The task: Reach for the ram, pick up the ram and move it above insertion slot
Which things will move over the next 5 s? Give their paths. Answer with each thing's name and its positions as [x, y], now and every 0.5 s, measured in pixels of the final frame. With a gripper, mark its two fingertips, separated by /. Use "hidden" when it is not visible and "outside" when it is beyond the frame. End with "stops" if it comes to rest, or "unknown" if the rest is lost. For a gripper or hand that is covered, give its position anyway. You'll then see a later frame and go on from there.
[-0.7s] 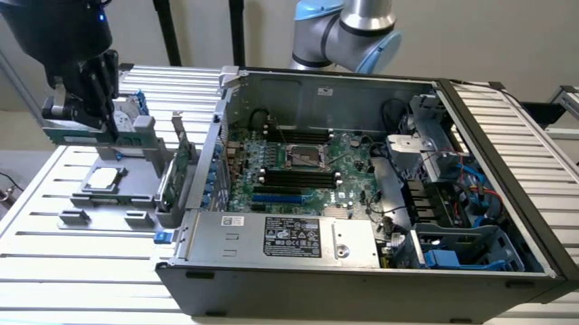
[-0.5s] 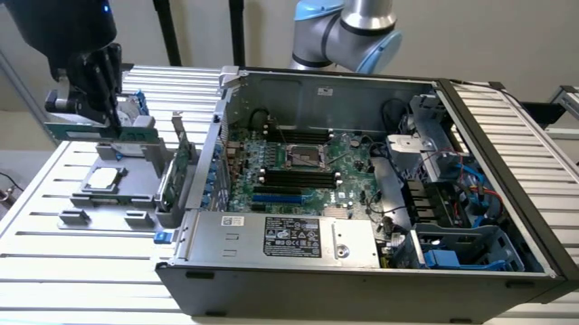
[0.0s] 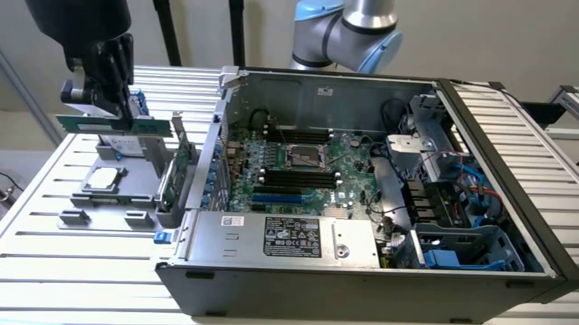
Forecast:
green RAM stick: [115, 125] [128, 122] [142, 119] [154, 118] [167, 117] [180, 117] [193, 116] [205, 116] [218, 116] [231, 116] [243, 117]
gripper: [127, 126]/[126, 128] [141, 122]/[140, 124] [155, 120]/[154, 121] [168, 118]/[167, 120] [180, 118]/[180, 120] [193, 117]/[193, 119] [206, 117]/[206, 119] [218, 117]/[218, 119] [230, 116]/[230, 118] [243, 116]/[243, 118] [255, 116]/[255, 118]

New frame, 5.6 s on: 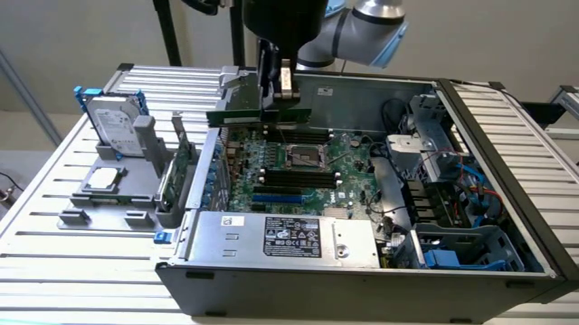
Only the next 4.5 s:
green RAM stick: [259, 117] [270, 115] [278, 110] [282, 103] [285, 102] [289, 101] [292, 100] [295, 100] [299, 100] [305, 100]
gripper: [271, 117]/[271, 119] [282, 117]/[282, 119] [289, 110]/[290, 112] [292, 104]/[293, 106] [295, 101]/[296, 103] [299, 101]/[299, 102] [302, 101]/[302, 103] [305, 101]/[305, 102] [309, 100]/[309, 102] [314, 101]/[314, 103]

